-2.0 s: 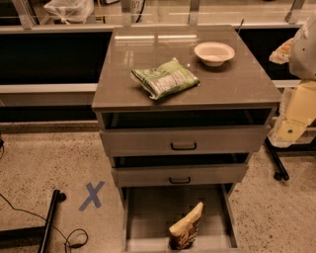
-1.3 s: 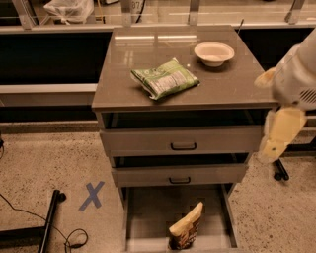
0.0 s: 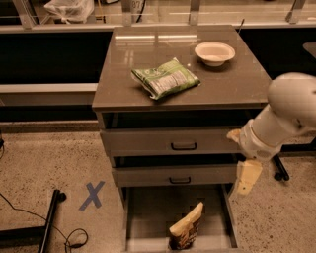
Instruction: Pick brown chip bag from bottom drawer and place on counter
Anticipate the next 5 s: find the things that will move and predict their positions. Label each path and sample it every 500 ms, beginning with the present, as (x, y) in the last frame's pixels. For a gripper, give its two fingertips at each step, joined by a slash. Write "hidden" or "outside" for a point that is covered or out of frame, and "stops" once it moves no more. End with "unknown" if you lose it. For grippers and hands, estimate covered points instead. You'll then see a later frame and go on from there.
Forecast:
robot gripper with yellow fingers: (228, 135)/(241, 193) (231, 142)/(241, 198) (236, 147)/(248, 203) (229, 155)/(251, 207) (222, 158)/(254, 210) (217, 165)/(245, 217) (210, 172)/(236, 223) (200, 182)/(227, 229) (193, 192)/(220, 235) (189, 202)/(212, 238) (188, 213)/(201, 233)

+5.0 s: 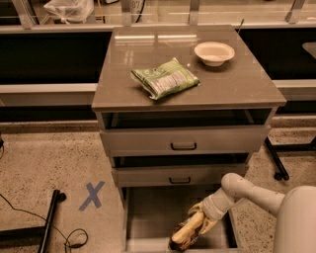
brown chip bag: (186, 232) (186, 233) (187, 230) (186, 233) (182, 228) (180, 225) (180, 214) (184, 178) (181, 146) (174, 114) (163, 87)
robot gripper with yellow fingers: (188, 213)/(201, 233) (192, 219)/(198, 229) (193, 217)/(199, 228) (193, 220)/(202, 232) (187, 213)/(198, 223) (187, 212)/(198, 221) (188, 199)/(200, 210) (195, 158)/(207, 170) (191, 123)/(204, 135) (185, 87)/(198, 100) (177, 53)/(189, 66)

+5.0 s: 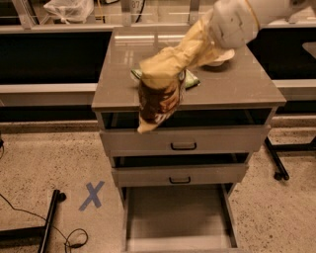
brown chip bag: (163, 87) (155, 46) (149, 25) (147, 29) (144, 37) (141, 39) (134, 30) (142, 20) (145, 22) (145, 31) (145, 40)
robot gripper with yellow fingers: (177, 53)/(189, 66) (171, 15)/(184, 24) (163, 0)/(176, 0) (160, 1)/(173, 6) (155, 9)/(167, 18) (148, 14)/(159, 23) (139, 8)/(150, 17) (147, 3)/(157, 10) (148, 7)/(163, 19) (146, 17)/(166, 36) (144, 27)/(170, 53)

